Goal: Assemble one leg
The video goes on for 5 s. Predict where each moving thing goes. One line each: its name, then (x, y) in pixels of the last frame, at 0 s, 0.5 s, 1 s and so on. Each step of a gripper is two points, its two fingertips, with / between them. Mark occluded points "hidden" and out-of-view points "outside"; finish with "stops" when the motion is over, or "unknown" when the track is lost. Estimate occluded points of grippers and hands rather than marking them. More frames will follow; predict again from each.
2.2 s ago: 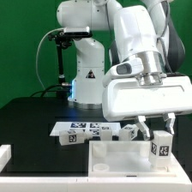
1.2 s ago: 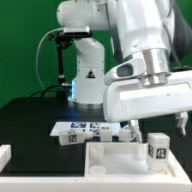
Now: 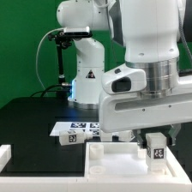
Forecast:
white table leg with marker tags: (156, 153) (157, 154) (160, 154) (160, 154) (161, 154) stops
gripper: (147, 147)/(167, 144) (150, 147)/(166, 147) (154, 145)/(165, 150) (154, 144)/(167, 151) (157, 142)/(188, 150) (150, 148)/(185, 152) (148, 149)/(183, 151) (148, 150)/(181, 146) (153, 150)/(176, 148) (156, 149)/(172, 150) (159, 148)/(167, 153)

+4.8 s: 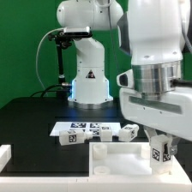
gripper: (158, 148)/(170, 152) (158, 147)/(170, 153) (146, 145)/(182, 145) (145, 153)/(178, 148) (154, 152)/(169, 150) (154, 150)/(167, 153) (155, 149)/(165, 154) (151, 146)/(185, 150) (148, 151)/(181, 148) (154, 150)/(175, 150) (156, 148)/(170, 151)

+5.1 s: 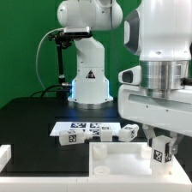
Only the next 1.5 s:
white table leg with marker tags: (162, 156) (161, 156) (159, 156) (155, 155)
white square tabletop: (131, 161) (131, 161) (130, 160) (126, 160)
gripper: (157, 148)/(169, 152) (158, 147)/(164, 152) (159, 147)/(161, 152) (157, 147)/(153, 152)

